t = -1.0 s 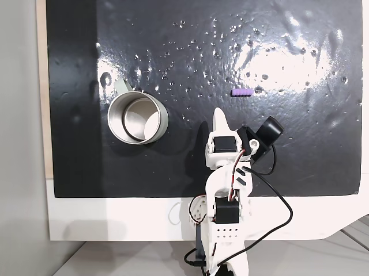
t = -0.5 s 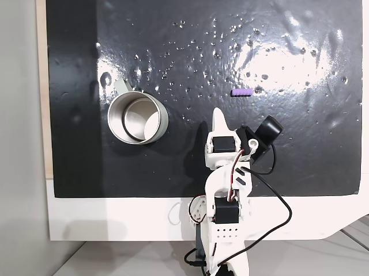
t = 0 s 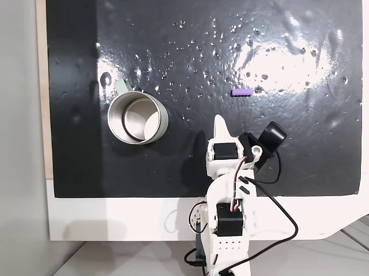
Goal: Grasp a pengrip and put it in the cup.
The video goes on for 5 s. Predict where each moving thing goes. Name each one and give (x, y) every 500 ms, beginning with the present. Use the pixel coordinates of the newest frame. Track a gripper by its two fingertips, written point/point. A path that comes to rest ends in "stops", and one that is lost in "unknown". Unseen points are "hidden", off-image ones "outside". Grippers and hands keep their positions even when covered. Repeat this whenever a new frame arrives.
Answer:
purple pen grip: (242, 92) (242, 92) (242, 92) (242, 92) (242, 92) (242, 92) (241, 91) (240, 90) (242, 93) (257, 81) hidden
gripper: (220, 113)/(220, 113) (238, 100)/(260, 103) (246, 99)/(275, 105) (252, 95)/(281, 99) (250, 92)/(277, 93) (248, 90)/(272, 90) (241, 89)/(263, 88) (237, 88)/(238, 88) (238, 84)/(239, 84) (257, 71)/(259, 70) (177, 87)/(178, 87)

